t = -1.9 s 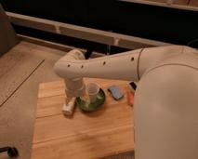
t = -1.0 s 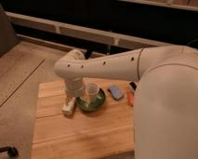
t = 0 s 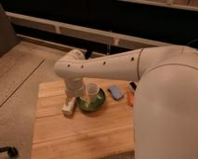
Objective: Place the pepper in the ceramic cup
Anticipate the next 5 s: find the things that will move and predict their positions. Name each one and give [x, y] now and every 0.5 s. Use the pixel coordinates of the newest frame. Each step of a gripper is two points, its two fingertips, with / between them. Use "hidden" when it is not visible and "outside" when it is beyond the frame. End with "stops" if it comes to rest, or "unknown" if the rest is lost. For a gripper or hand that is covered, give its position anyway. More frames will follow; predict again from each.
robot's right gripper: [69, 104]/[88, 102] [71, 98]/[89, 96] [95, 87]/[112, 87] [96, 88]/[113, 87] [116, 94]/[133, 97] [120, 90]/[137, 93] [116, 94]/[131, 97] [120, 97]/[135, 99] [121, 100]/[136, 102] [123, 101]/[138, 103] [126, 103]/[137, 104]

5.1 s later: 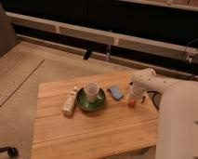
orange-red pepper: [131, 100] [132, 100] [124, 84] [108, 72] [100, 83] [95, 83] [84, 78] [87, 79] [93, 83] [93, 87] [92, 90]
robot's right gripper: [127, 103]/[136, 104] [131, 102]/[132, 103] [125, 87]/[126, 87] [105, 73]/[107, 73] [98, 87]/[100, 87] [97, 87]/[98, 87] [86, 81]/[87, 80] [87, 81]/[88, 81] [93, 85]/[95, 84] [91, 90]/[97, 88] [86, 93]/[102, 88]

